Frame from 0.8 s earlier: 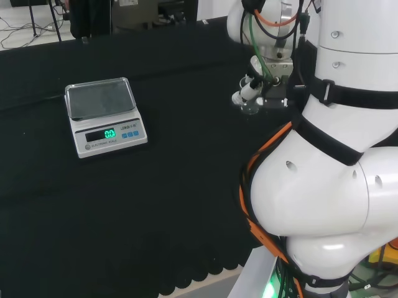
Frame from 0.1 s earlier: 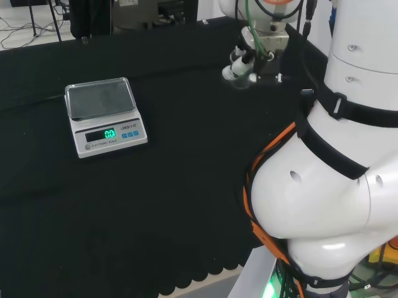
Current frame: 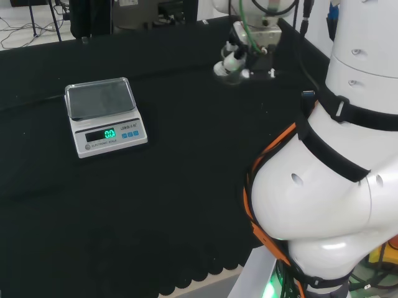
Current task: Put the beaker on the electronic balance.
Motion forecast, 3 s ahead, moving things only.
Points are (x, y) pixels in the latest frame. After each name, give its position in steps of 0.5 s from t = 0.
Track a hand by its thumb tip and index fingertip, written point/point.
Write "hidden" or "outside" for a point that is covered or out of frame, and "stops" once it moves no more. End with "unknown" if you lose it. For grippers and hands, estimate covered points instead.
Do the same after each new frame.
clear glass beaker: (233, 65) (187, 52) (122, 48) (89, 76) (89, 88) (89, 91) (90, 94)
white robot hand: (219, 70)/(225, 51) (174, 57)/(178, 38) (109, 55)/(112, 34) (76, 82)/(76, 63) (75, 94)/(75, 74) (72, 91)/(69, 59) (68, 88)/(62, 43)

